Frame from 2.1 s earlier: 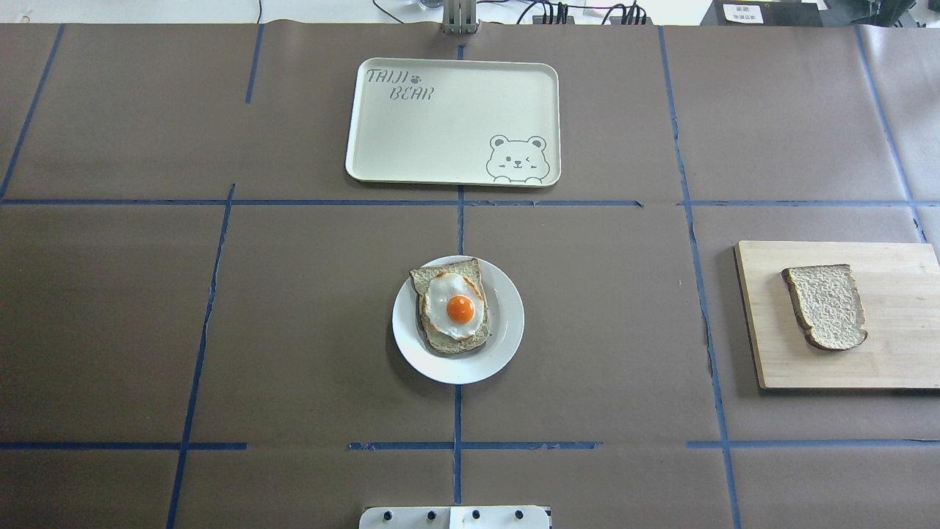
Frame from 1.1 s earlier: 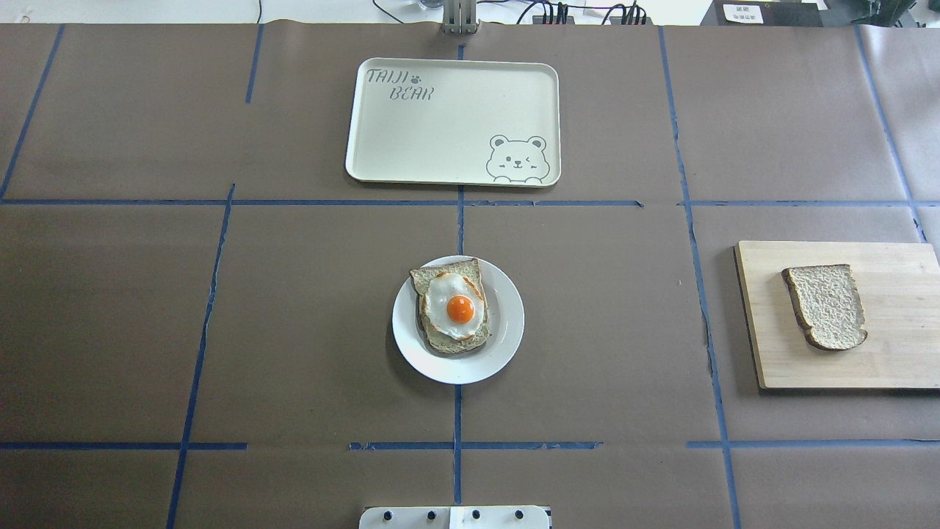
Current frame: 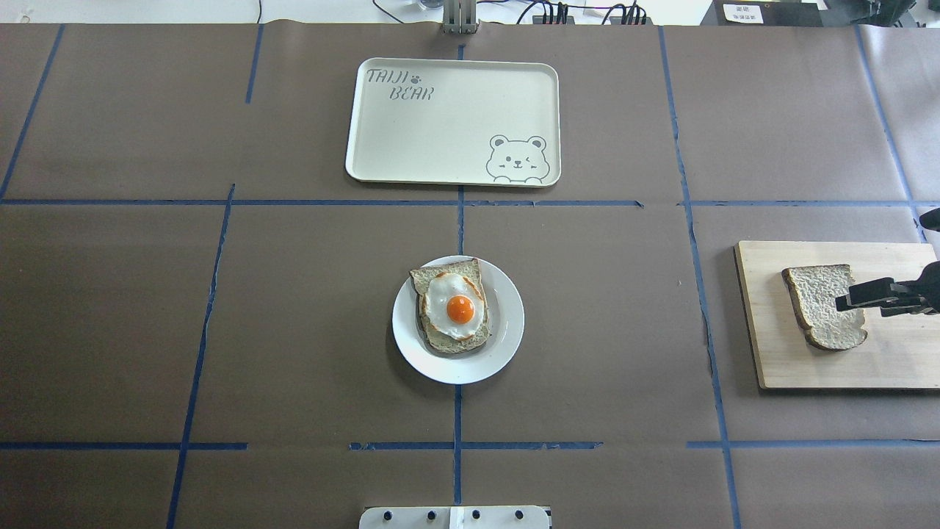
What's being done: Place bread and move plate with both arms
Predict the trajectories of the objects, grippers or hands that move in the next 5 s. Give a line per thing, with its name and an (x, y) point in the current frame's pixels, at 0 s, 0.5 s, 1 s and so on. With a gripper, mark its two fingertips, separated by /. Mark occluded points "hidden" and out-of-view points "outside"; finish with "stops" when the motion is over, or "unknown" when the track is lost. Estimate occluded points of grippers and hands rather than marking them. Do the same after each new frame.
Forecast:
plain bread slice: (825, 307) (825, 307) (825, 307) (818, 306) (813, 307) (805, 307) (779, 298) (715, 278) (603, 256) (496, 265) (464, 278)
robot's right gripper: (839, 305)/(882, 310) (830, 315)/(867, 319) (833, 318)/(867, 323) (839, 321)/(857, 324) (846, 322)/(848, 323) (841, 320)/(843, 320) (827, 316)/(828, 317) (762, 281)/(763, 281) (641, 263)/(642, 264) (527, 277)/(528, 277) (476, 291)/(477, 292)

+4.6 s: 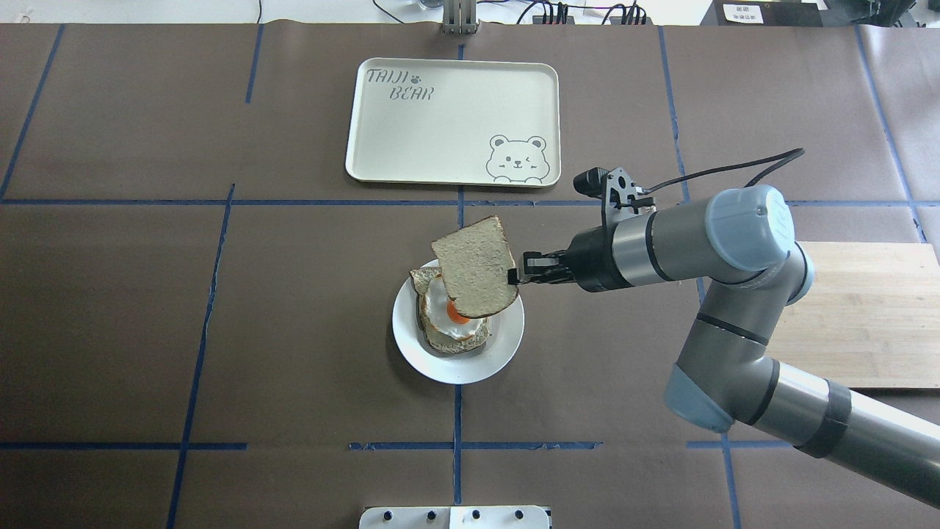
plain bread slice: (476, 267) (462, 280) (448, 293) stops
robot's left gripper: outside outside outside outside outside outside outside outside outside (161, 275)/(207, 278) (296, 322)/(337, 311)
robot's right gripper: (512, 278)/(513, 278) (474, 295)/(475, 295) (484, 305)/(485, 305) (485, 310)/(493, 311) (489, 287)/(532, 295) (593, 212)/(641, 218) (752, 195)/(799, 185) outside outside stops

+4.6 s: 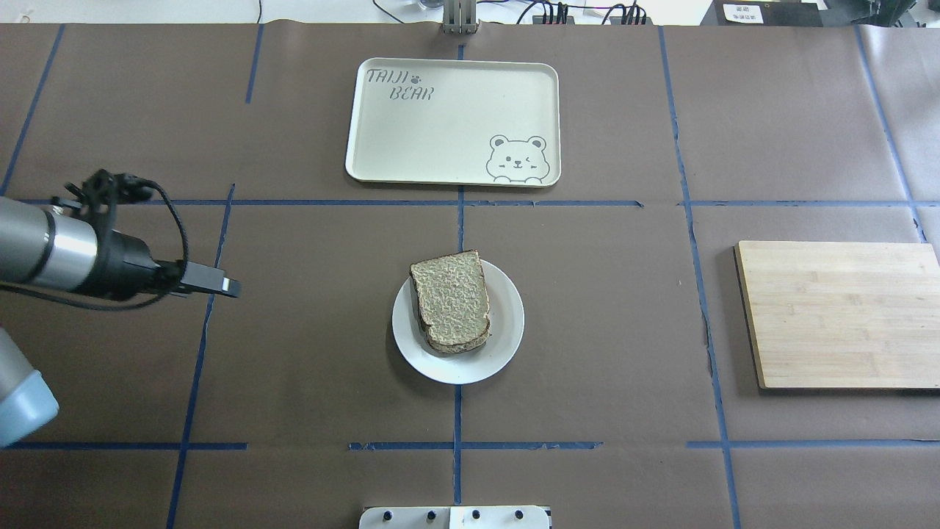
plain bread slice: (451, 298) (451, 298) (451, 298) (451, 298) (451, 298) (460, 300) (470, 302) (474, 284) (468, 227) (454, 136) (452, 96)
white round plate: (458, 319) (458, 319) (458, 319) (458, 319) (458, 319) (463, 318) (469, 318) (474, 300) (472, 245) (459, 155) (455, 114)
bread slice with fried egg: (452, 306) (452, 306) (452, 306) (452, 306) (452, 306) (457, 305) (463, 304) (466, 287) (462, 232) (449, 143) (445, 104)
robot's left gripper: (192, 289)/(237, 289) (316, 326)/(355, 312) (361, 336)/(393, 317) (387, 330)/(412, 313) (396, 339)/(418, 325) (415, 335)/(423, 330) (424, 332)/(426, 331) (429, 321)/(430, 320) (424, 269)/(424, 268) (420, 169)/(421, 167) (421, 124)/(422, 122)

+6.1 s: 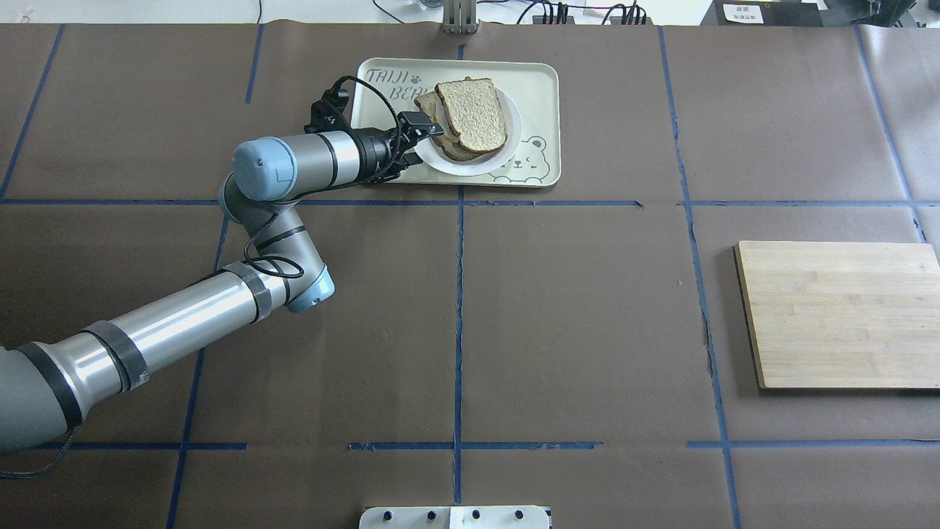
robot's left gripper: (424, 155)/(440, 133) (403, 155)/(433, 123) (352, 150)/(388, 119) (239, 142)/(284, 126) (68, 153)/(126, 163) outside outside outside outside outside outside

